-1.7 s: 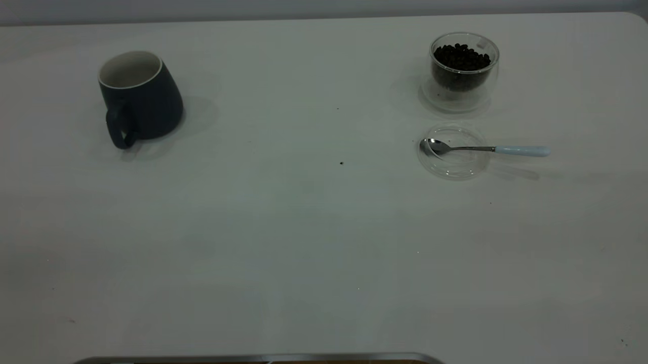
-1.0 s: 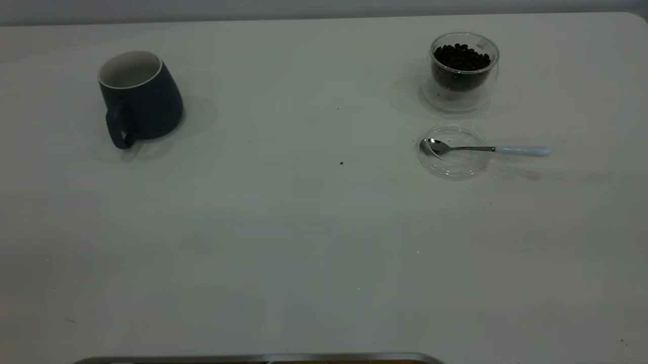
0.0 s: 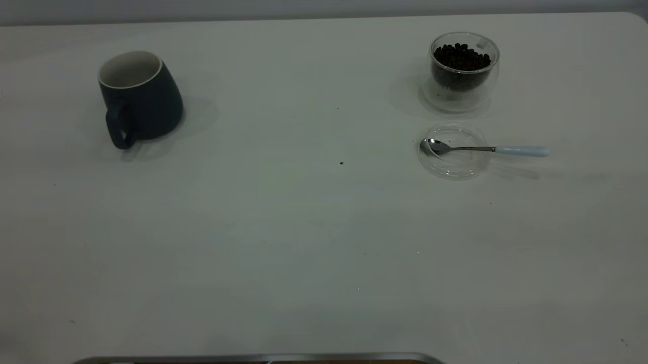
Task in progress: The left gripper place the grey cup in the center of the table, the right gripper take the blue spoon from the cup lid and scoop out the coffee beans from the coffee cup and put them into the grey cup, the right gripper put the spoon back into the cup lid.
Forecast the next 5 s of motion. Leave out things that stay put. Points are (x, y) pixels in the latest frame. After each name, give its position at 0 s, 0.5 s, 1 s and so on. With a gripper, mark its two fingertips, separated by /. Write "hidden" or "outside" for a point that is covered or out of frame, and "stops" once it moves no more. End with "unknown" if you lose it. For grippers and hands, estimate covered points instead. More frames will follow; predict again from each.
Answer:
dark grey mug: (141, 98) (141, 98) (141, 98) (141, 98) (152, 97) (212, 98) (279, 101) (298, 101) stops
robot's left gripper: outside outside outside (47, 70)/(53, 106) (86, 80)/(89, 116) (167, 80)/(168, 117) (253, 78)/(258, 117) outside/(252, 29) outside outside outside

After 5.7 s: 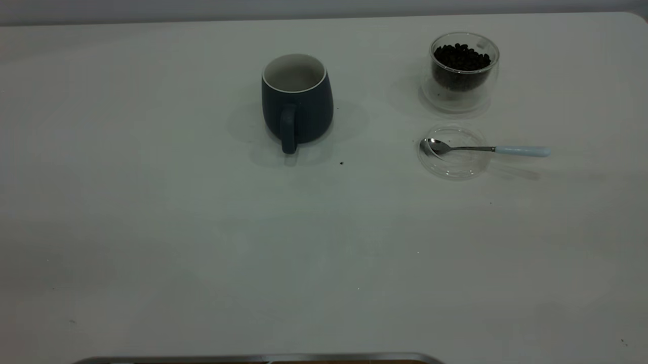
robot's right gripper: outside outside outside outside outside outside outside (574, 19)/(615, 52) (538, 86)/(570, 119) (526, 129)/(554, 162) (512, 131)/(534, 163)

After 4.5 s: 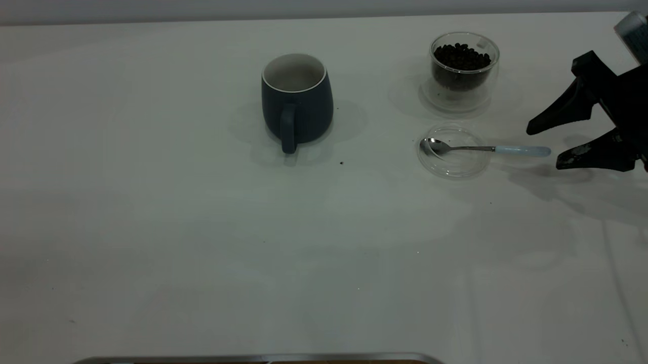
blue-handled spoon: (485, 149) (485, 149) (481, 145) (476, 136) (484, 114) (511, 33) (512, 43) (508, 52) (497, 59) (503, 50) (508, 34)
spoonful of coffee beans: (461, 62) (461, 62) (461, 62) (461, 62) (461, 62) (461, 62) (461, 62) (459, 62) (454, 63) (455, 54) (456, 36)
robot's right gripper: (526, 129)/(553, 162) (511, 131)/(533, 163) (503, 127)/(518, 156) (507, 135)/(510, 141) (523, 103)/(527, 109) (551, 23)/(556, 28) (552, 28)/(557, 32) (530, 45)/(534, 49) (517, 57)/(520, 63) (537, 48)/(539, 55) (546, 34)/(547, 42)

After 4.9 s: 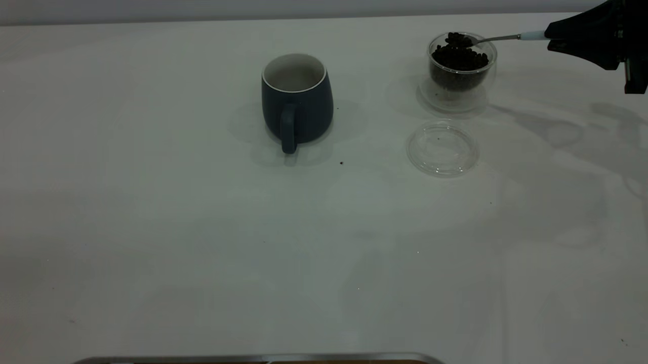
blue-handled spoon: (509, 37) (503, 21) (434, 29) (366, 40) (343, 45) (363, 21) (443, 45) (497, 104) (488, 129) (478, 134) (471, 135)
spoonful of coffee beans: (459, 40) (449, 20) (380, 31) (313, 52) hidden hidden hidden hidden hidden hidden hidden
robot's right gripper: (545, 38)/(546, 45) (543, 23)/(543, 30) (477, 23)/(478, 31) (393, 35)/(396, 42) (378, 38)/(382, 41) (384, 11)/(388, 13) (521, 34)/(525, 42) (538, 109)/(542, 115) (524, 126)/(527, 132) (503, 123)/(506, 129) (496, 121)/(505, 140)

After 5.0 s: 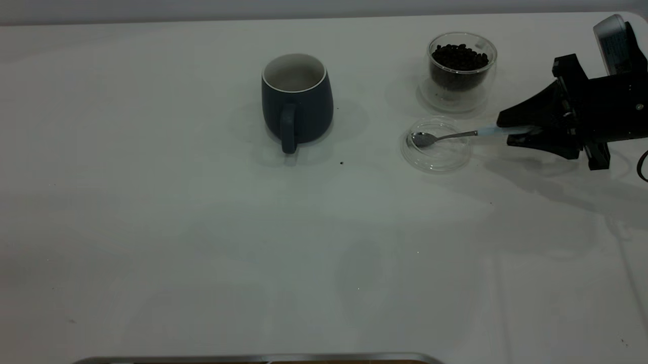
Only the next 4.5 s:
robot's right gripper: (496, 122)/(505, 139) (494, 124)/(510, 155) (531, 133)/(549, 166) (612, 31)/outside outside outside outside outside outside outside

